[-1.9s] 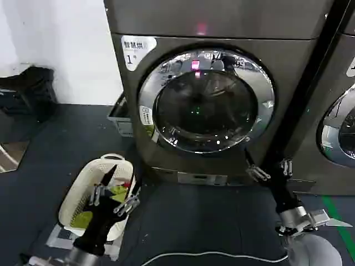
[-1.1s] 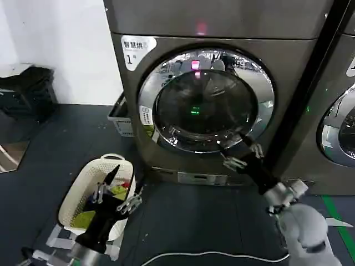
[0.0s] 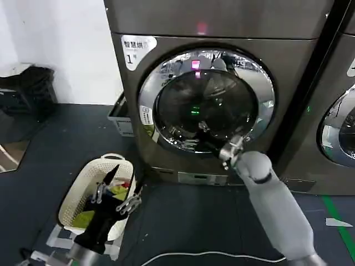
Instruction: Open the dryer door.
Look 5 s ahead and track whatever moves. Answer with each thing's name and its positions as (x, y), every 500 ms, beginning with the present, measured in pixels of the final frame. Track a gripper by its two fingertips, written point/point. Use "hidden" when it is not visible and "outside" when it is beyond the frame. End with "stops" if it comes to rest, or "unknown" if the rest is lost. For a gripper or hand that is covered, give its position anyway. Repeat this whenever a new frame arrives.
round glass dryer door: (206, 101) (206, 101) (206, 101) (206, 101) (206, 103) (204, 107) (202, 114) (201, 119) (201, 125) (209, 129) (212, 132)
left gripper: (119, 164)/(144, 177) (119, 165)/(143, 177) (119, 164)/(143, 177) (118, 164)/(142, 176) (115, 161)/(140, 172) (105, 157)/(130, 165) (93, 149)/(115, 156) (92, 138)/(112, 144) (98, 131)/(117, 136) (112, 128)/(129, 136) (129, 132)/(145, 142)
right gripper: (169, 140)/(187, 124) (157, 135)/(170, 120) (149, 133)/(161, 117) (141, 134)/(154, 117) (137, 142)/(151, 122) (138, 154)/(149, 130) (146, 169)/(151, 140) (150, 181)/(152, 151) (153, 198)/(158, 167) (166, 207)/(169, 175) (179, 204)/(179, 173)

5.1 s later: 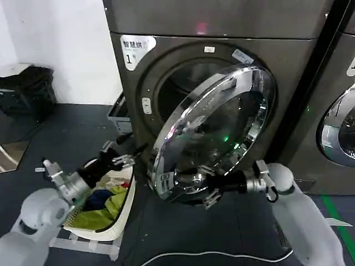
round glass dryer door: (212, 133) (217, 138) (225, 145) (246, 157) (268, 166) (293, 173) (317, 170) (331, 163) (332, 160) (334, 157) (336, 154)
left gripper: (133, 133)/(148, 144) (151, 141)/(163, 156) (170, 149)/(180, 168) (194, 161)/(206, 182) (219, 173)/(231, 196) (248, 177)/(262, 201) (287, 180)/(301, 207) (309, 169)/(325, 196) (308, 160)/(325, 185) (307, 151)/(325, 175) (306, 142)/(325, 164)
right gripper: (182, 202)/(181, 172) (217, 184)/(222, 159) (258, 163)/(270, 144) outside outside outside outside outside outside outside outside

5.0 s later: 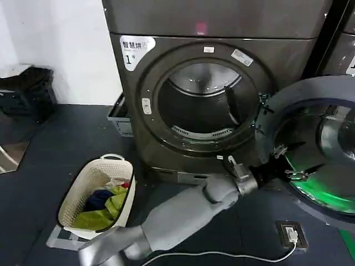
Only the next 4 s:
left gripper: (306, 142)/(325, 164) (267, 146)/(283, 167) (220, 153)/(234, 175) (171, 176)/(178, 197) (128, 190)/(130, 214) (94, 185)/(97, 208) (78, 184)/(80, 205) (74, 183)/(75, 205) (72, 185)/(72, 207)

